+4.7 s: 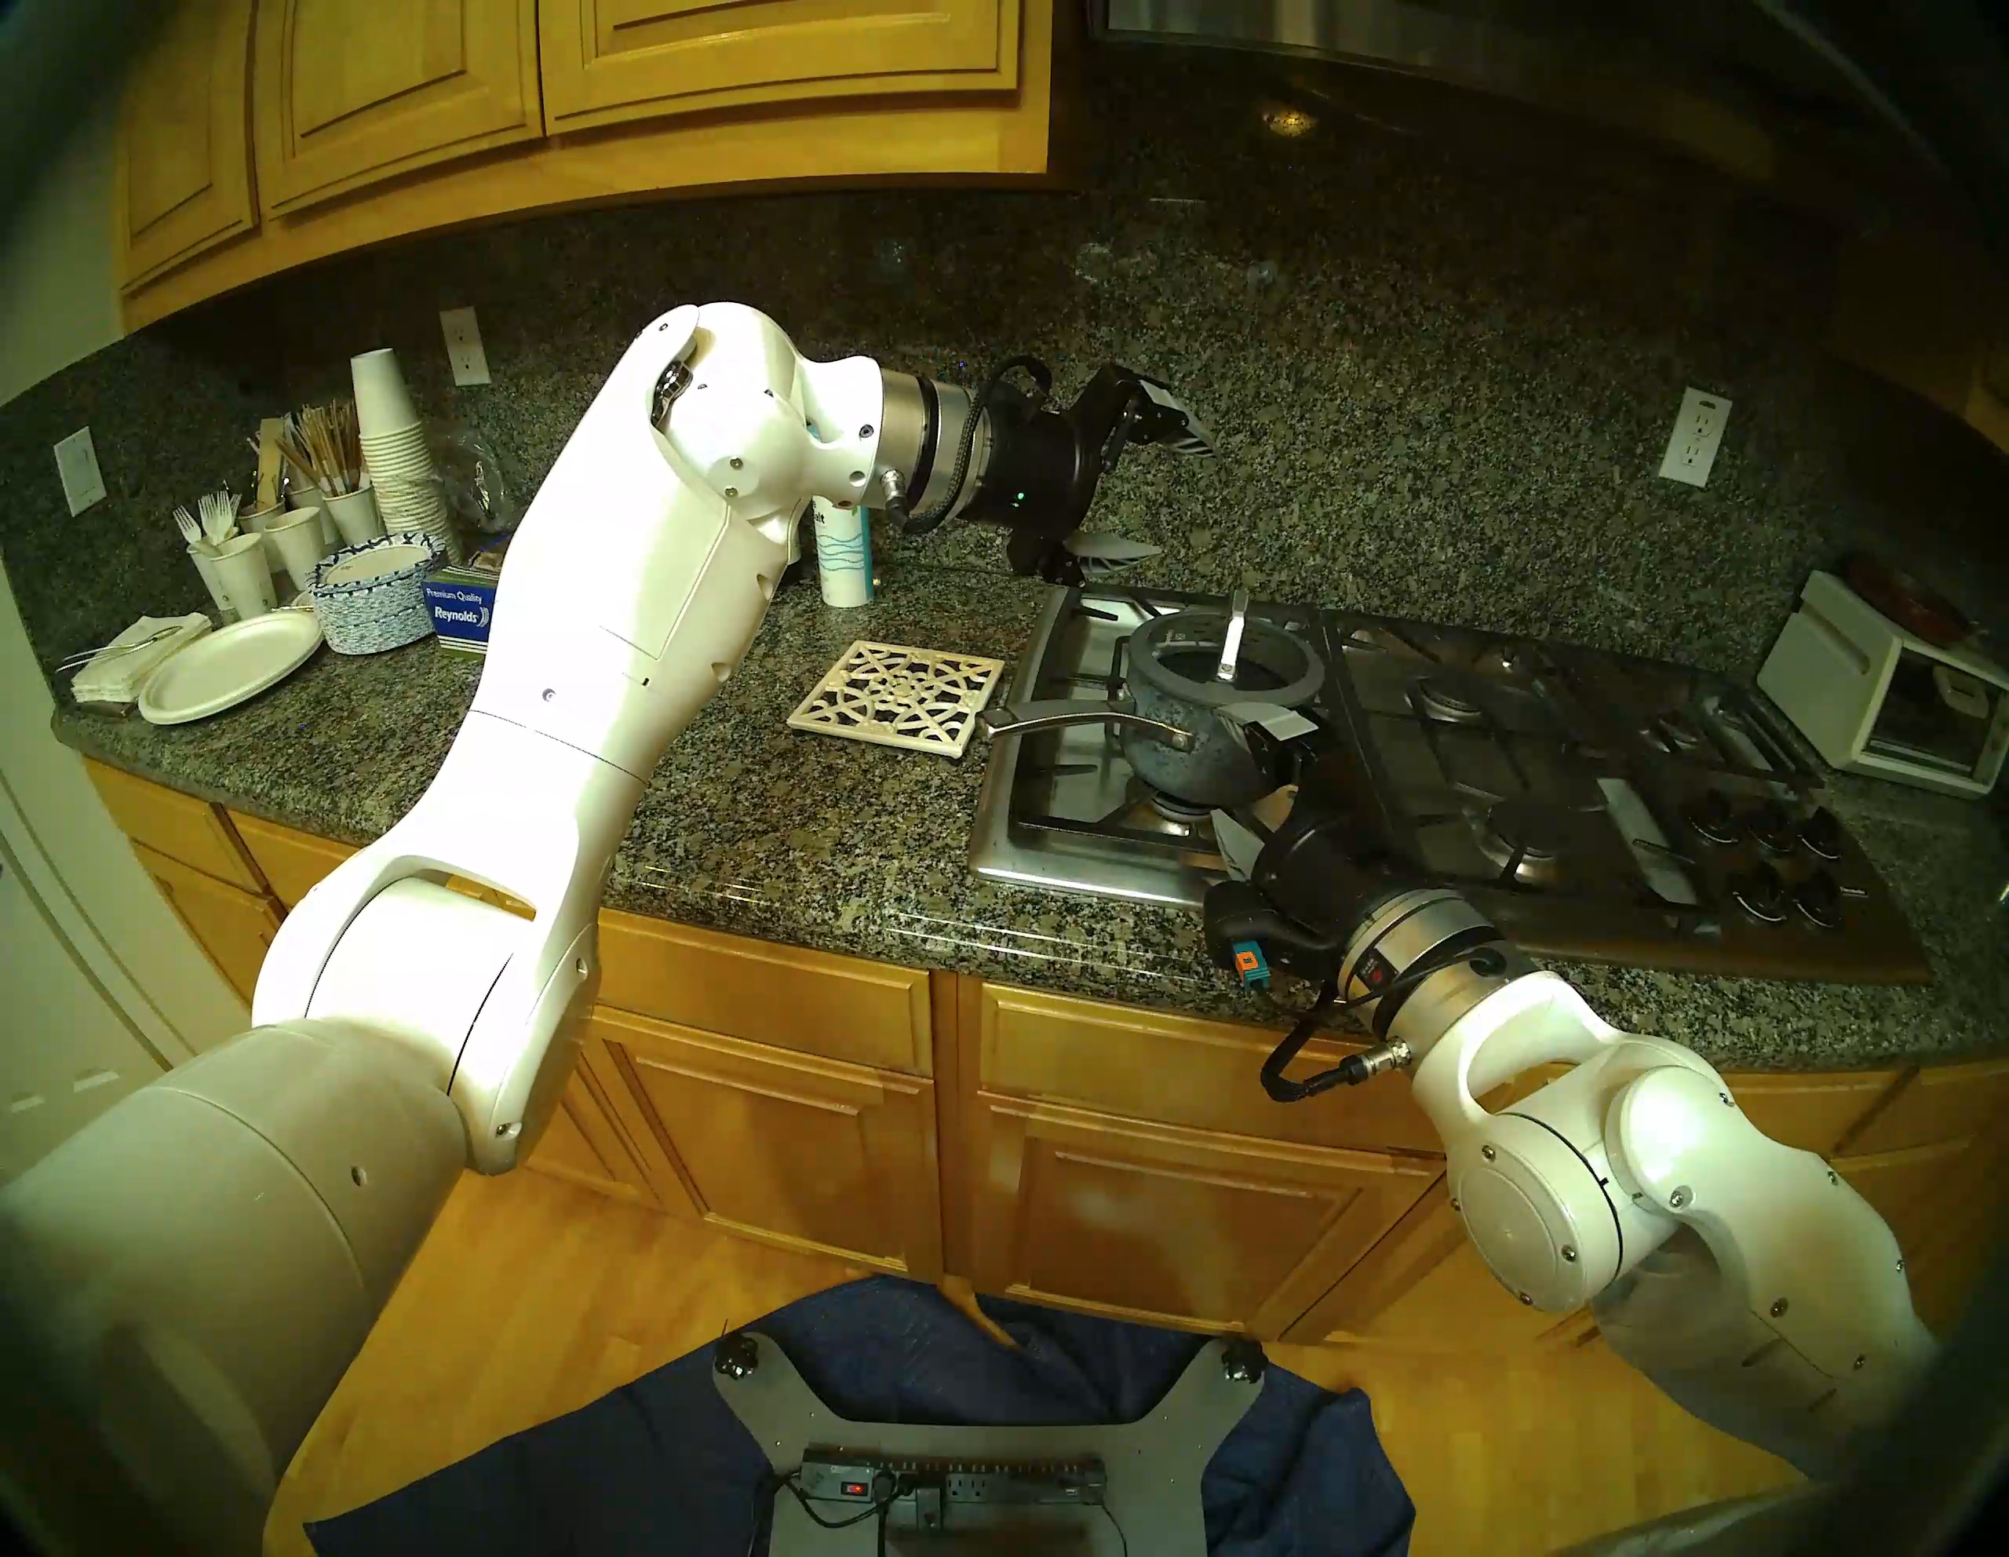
robot's left gripper: (1118, 530)/(1179, 435) (1114, 570)/(1174, 479) (1118, 585)/(1178, 496) (1134, 573)/(1195, 482) (1165, 574)/(1227, 484) (1190, 579)/(1254, 491) (1207, 591)/(1274, 505) (1221, 597)/(1289, 512) (1234, 603)/(1302, 519) (1254, 595)/(1282, 561) (1260, 578)/(1263, 575)

